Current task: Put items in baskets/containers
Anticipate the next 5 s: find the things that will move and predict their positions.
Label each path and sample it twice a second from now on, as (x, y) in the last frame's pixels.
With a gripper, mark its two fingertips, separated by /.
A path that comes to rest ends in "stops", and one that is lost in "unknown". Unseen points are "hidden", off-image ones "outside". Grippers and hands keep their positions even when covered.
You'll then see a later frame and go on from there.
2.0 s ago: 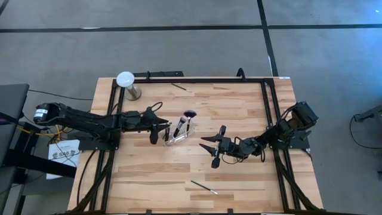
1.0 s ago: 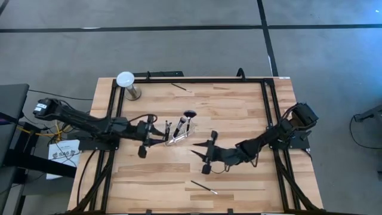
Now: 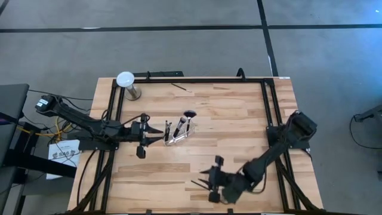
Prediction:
black brush with silver ferrule: (204, 187) (204, 187) (204, 187) (204, 187) (204, 188) (204, 189) (204, 190) (211, 171) (211, 171) hidden hidden
robot's right gripper: (199, 178)/(200, 172) (204, 190)/(206, 185) (211, 193)/(212, 188) (211, 193)/(213, 188) (213, 193)/(213, 192) (214, 193)/(214, 192) (214, 192)/(214, 192) (219, 176)/(219, 176) (217, 175)/(217, 174) (216, 175)/(216, 171) (217, 176)/(217, 175)

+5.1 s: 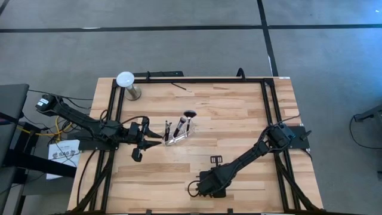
black brush with silver ferrule: hidden (209, 179) (206, 171) (200, 164) (193, 160) (192, 159) (193, 161) (191, 156) (190, 154) (193, 152) (204, 141)
robot's left gripper: (163, 138)/(162, 143) (163, 138)/(162, 143) (163, 139)/(162, 143) (180, 153)/(178, 158) (189, 157)/(187, 163) (190, 157)/(188, 162) (190, 155)/(188, 160) (190, 155)/(189, 160) (190, 154)/(189, 159) (190, 155)/(190, 156) (190, 158)/(190, 158)
robot's right gripper: (217, 176)/(216, 175) (216, 176)/(216, 176) (218, 170)/(218, 170) (203, 157)/(203, 156) (199, 154)/(199, 154) (198, 154)/(198, 154) (199, 155)/(199, 155) (198, 151)/(198, 151) stops

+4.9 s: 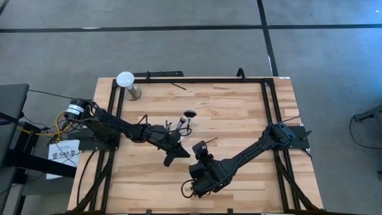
black brush with silver ferrule: (205, 143) (201, 132) (200, 131) (200, 131) (200, 131) (200, 131) (200, 131) (200, 132) (200, 132) (203, 132) (207, 133)
robot's left gripper: (190, 157)/(190, 157) (191, 156)/(191, 156) (183, 155)/(183, 155) (155, 142)/(154, 143) (148, 135)/(148, 135) (153, 118)/(153, 119) (170, 127)/(170, 127) (171, 132)/(171, 132) stops
robot's right gripper: (196, 149)/(196, 149) (204, 172)/(204, 172) (203, 169)/(203, 169) (199, 147)/(199, 147) (204, 143)/(203, 140) (205, 135)/(205, 132) (207, 133)/(207, 130) (202, 132)/(202, 130) (204, 132)/(204, 129) (209, 132)/(209, 132) (211, 138)/(211, 138)

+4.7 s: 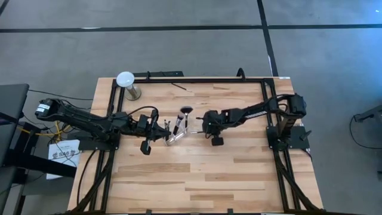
black brush with silver ferrule: (204, 132) (210, 134) (213, 132) (213, 129) (214, 136) (208, 137) (205, 137) (198, 135) (180, 130) (170, 124) (168, 126)
robot's left gripper: (171, 134)/(171, 134) (172, 137)/(172, 137) (178, 139)/(177, 142) (195, 131)/(194, 140) (206, 128)/(206, 137) (209, 130)/(209, 139) (209, 131)/(209, 137) (208, 135)/(208, 135) (182, 130)/(182, 130) (170, 121)/(170, 122) (171, 121)/(171, 123)
robot's right gripper: (209, 133)/(209, 133) (212, 143)/(212, 143) (213, 132)/(213, 132) (214, 128)/(214, 128) (214, 137)/(214, 137) (207, 139)/(207, 139) (206, 139)/(206, 139) (206, 140)/(206, 140) (206, 140)/(205, 137) stops

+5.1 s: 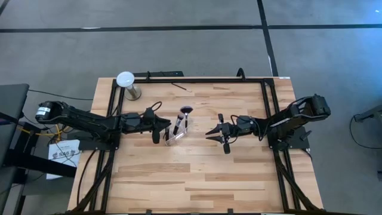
robot's left gripper: (171, 121)/(171, 123) (171, 118)/(172, 120) (172, 116)/(172, 118) (170, 111)/(171, 114) (173, 92)/(175, 95) (180, 77)/(181, 80) (184, 71)/(185, 73) (181, 65)/(182, 67) (179, 72)/(179, 74) (182, 82)/(183, 84) (187, 88)/(187, 90)
robot's right gripper: (206, 138)/(205, 135) (206, 138)/(205, 135) (206, 138)/(205, 135) (205, 136)/(204, 133) (205, 123)/(205, 120) (205, 121)/(205, 118) (206, 132)/(205, 130) (206, 137)/(205, 134) (205, 136)/(205, 133) (205, 141)/(205, 138) (207, 147)/(206, 144)

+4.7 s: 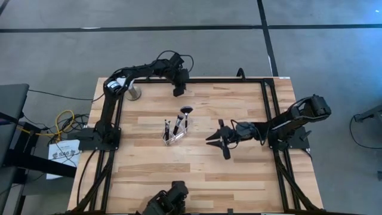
thin black makeup brush: (181, 88) (181, 88) (181, 88) (181, 88) (181, 88) (181, 87) (181, 87) (181, 88) (179, 92) (177, 94) (176, 95)
robot's left gripper: (185, 86)/(185, 88) (187, 86)/(187, 89) (186, 86)/(187, 91) (185, 89)/(185, 93) (185, 85)/(186, 89) (185, 86)/(186, 90) (183, 86)/(183, 89) (181, 87)/(182, 91) (179, 93)/(180, 96) (178, 93)/(179, 97) (178, 97)/(178, 97)
robot's right gripper: (206, 143)/(205, 140) (207, 148)/(206, 145) (207, 148)/(206, 145) (207, 148)/(206, 145) (207, 148)/(206, 145) (206, 147)/(206, 144) (205, 148)/(204, 145) (205, 153)/(204, 150) (208, 161)/(207, 158) (209, 162)/(208, 159) (206, 155)/(206, 152)

